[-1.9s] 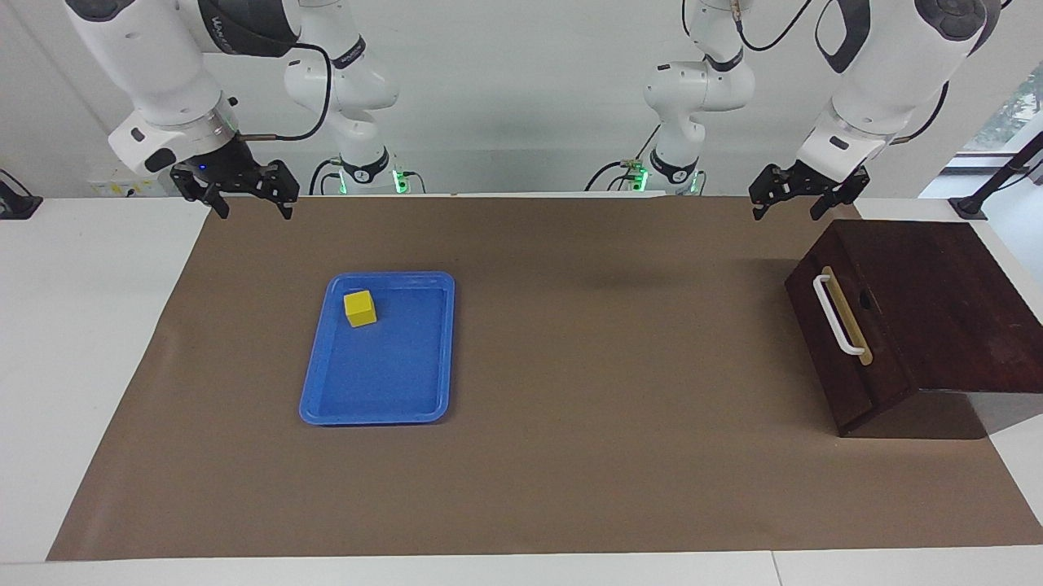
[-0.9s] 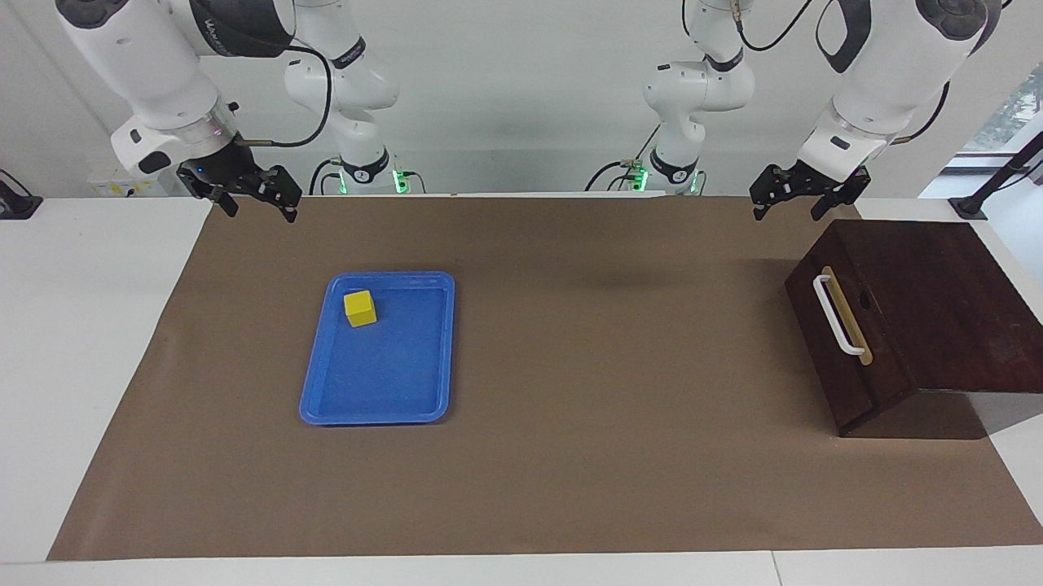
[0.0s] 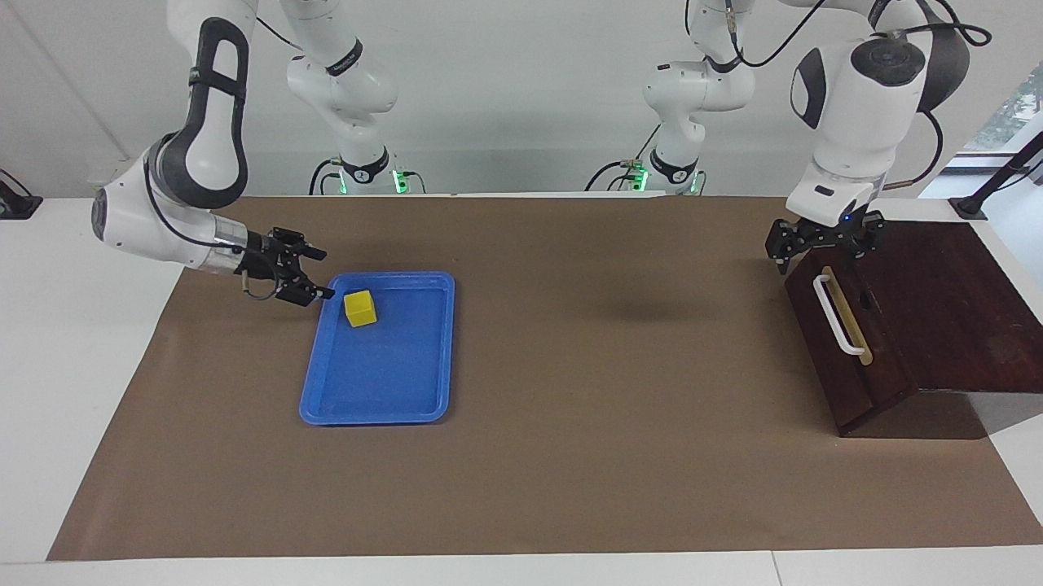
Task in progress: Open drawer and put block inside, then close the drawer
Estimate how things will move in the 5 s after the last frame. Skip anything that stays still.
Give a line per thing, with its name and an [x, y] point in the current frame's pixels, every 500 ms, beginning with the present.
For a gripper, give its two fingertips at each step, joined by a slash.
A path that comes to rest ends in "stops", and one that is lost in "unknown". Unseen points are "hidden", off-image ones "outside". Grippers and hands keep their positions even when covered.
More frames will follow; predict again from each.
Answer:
yellow block: [360, 308] [360, 308] [360, 308] [360, 308] [360, 308] [360, 308] [363, 308] [372, 310] [422, 273] [467, 263] [523, 273]
wooden drawer with white handle: [913, 319] [913, 319] [913, 319] [913, 319] [911, 319] [888, 319] [867, 319] [852, 317] [841, 317] stops
robot's left gripper: [785, 267]/[843, 262] [790, 320]/[848, 314] [800, 334]/[856, 327] [794, 332]/[848, 326] [786, 332]/[839, 326] [761, 334]/[814, 329] [741, 334]/[792, 328] [727, 331]/[778, 326] [716, 330]/[767, 324] [713, 310]/[765, 300] [643, 294]/[671, 261]
robot's right gripper: [324, 258]/[332, 293] [341, 287]/[348, 323] [344, 289]/[352, 324] [345, 292]/[354, 326] [345, 292]/[354, 326] [345, 292]/[355, 325] [355, 300]/[361, 319] [362, 302]/[367, 324] [411, 263]/[418, 287] [457, 250]/[463, 275] [515, 259]/[519, 284]

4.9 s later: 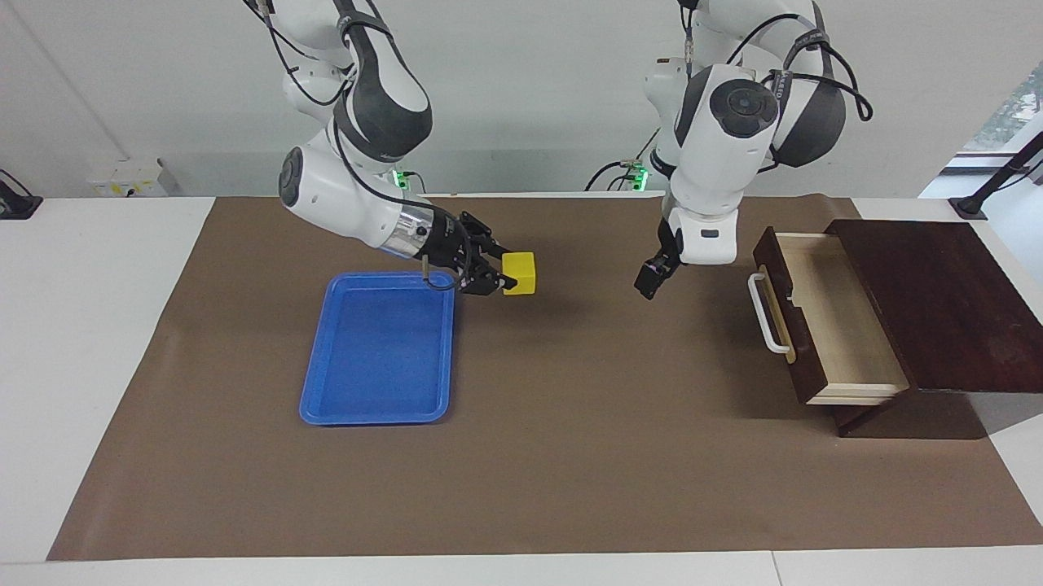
yellow block: [518, 273] [553, 272] [561, 269] [562, 267] [562, 267] [562, 268] [565, 269] [606, 275] [728, 277] [814, 281] [826, 314]
robot's left gripper: [651, 296]/[684, 265] [622, 293]/[616, 249] [597, 287]/[587, 245] [583, 287]/[576, 247] [580, 287]/[574, 250] [580, 285]/[576, 261] [581, 285]/[576, 262] [610, 293]/[605, 269] [750, 295]/[742, 269] [852, 299]/[843, 272] [846, 329]/[836, 304]
robot's right gripper: [509, 259]/[513, 284] [546, 258]/[548, 282] [552, 255]/[555, 280] [556, 252]/[560, 276] [556, 252]/[560, 276] [556, 254]/[559, 278] [557, 250]/[560, 278] [552, 240]/[555, 283] [453, 263]/[457, 305] [357, 254]/[389, 276] [271, 221]/[326, 221]

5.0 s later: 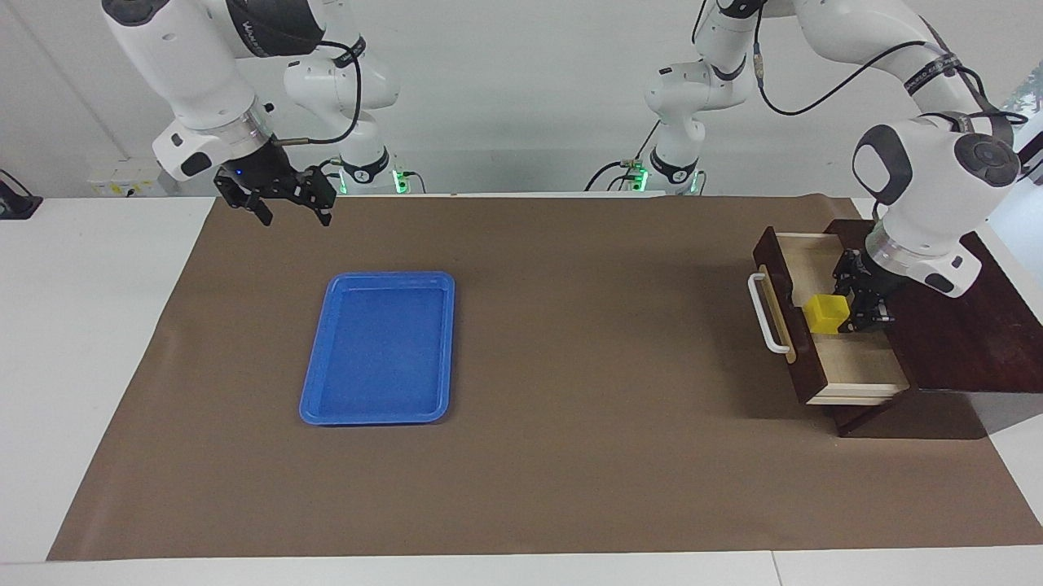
yellow block: [826, 314] [820, 321] [818, 319] [818, 319] [818, 319] [820, 319] [868, 319] hidden hidden hidden hidden
wooden drawer with white handle: [841, 317] [841, 317] [841, 317] [841, 317] [841, 317] [844, 317] [894, 319] [912, 319] stops
robot's left gripper: [846, 329]/[836, 304] [832, 336]/[822, 311] [839, 334]/[823, 293] [809, 306]/[800, 262] [763, 304]/[758, 262] [788, 317]/[780, 277] [837, 321]/[828, 281] [854, 321]/[845, 281] [756, 306]/[759, 267] [723, 224]/[751, 196] [790, 217]/[835, 202]
robot's right gripper: [271, 221]/[326, 221] [248, 191]/[306, 187] [234, 203]/[293, 200] [232, 203]/[292, 200] [233, 203]/[293, 200] [233, 203]/[293, 200] [232, 203]/[292, 199] [233, 203]/[292, 199] [232, 203]/[291, 199] [221, 201]/[280, 198] [216, 208]/[275, 205]

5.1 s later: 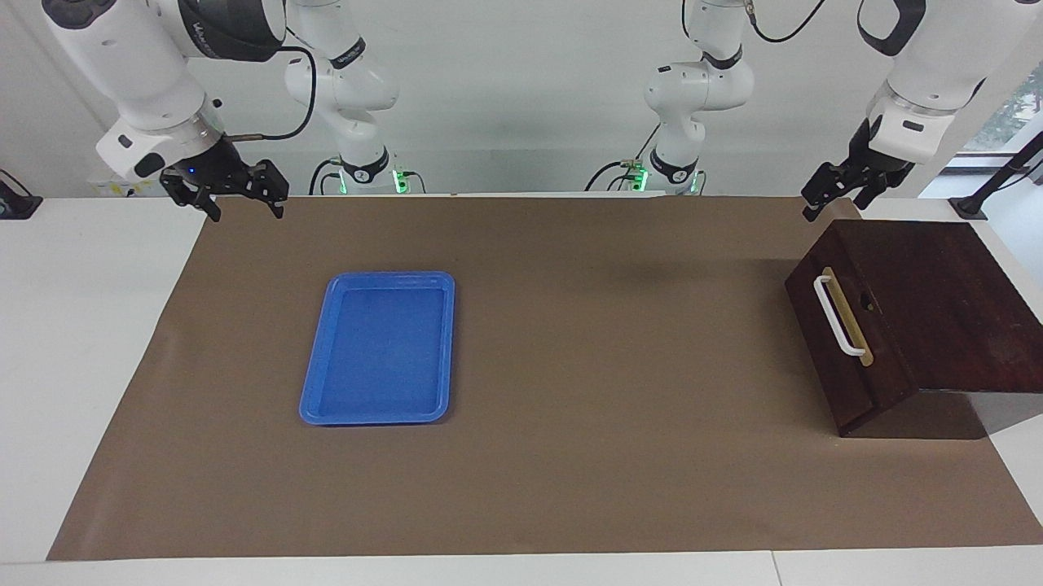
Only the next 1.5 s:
robot's left gripper: [809, 216]/[856, 205] [774, 227]/[824, 222] [758, 224]/[810, 222] [755, 218]/[809, 222]

